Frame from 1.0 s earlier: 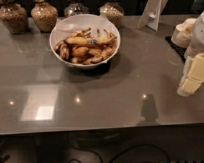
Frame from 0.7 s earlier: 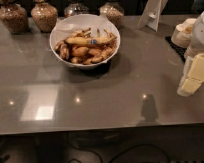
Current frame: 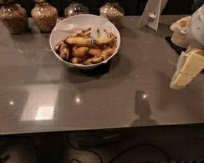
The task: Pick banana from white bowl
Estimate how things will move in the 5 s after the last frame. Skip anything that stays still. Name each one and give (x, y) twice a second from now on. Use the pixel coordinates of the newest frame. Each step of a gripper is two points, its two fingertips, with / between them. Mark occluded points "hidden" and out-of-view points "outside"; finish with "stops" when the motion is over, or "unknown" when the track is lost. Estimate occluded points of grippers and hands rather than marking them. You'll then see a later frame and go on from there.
robot gripper: (173, 86)/(171, 28) (155, 74)/(156, 15) (144, 65)/(147, 4) (136, 60)/(140, 4) (121, 53)/(124, 7) (112, 45)/(114, 17) (105, 43)/(106, 21) (99, 44)/(100, 22) (95, 48)/(96, 27) (93, 49)/(92, 33) (93, 50)/(92, 35)

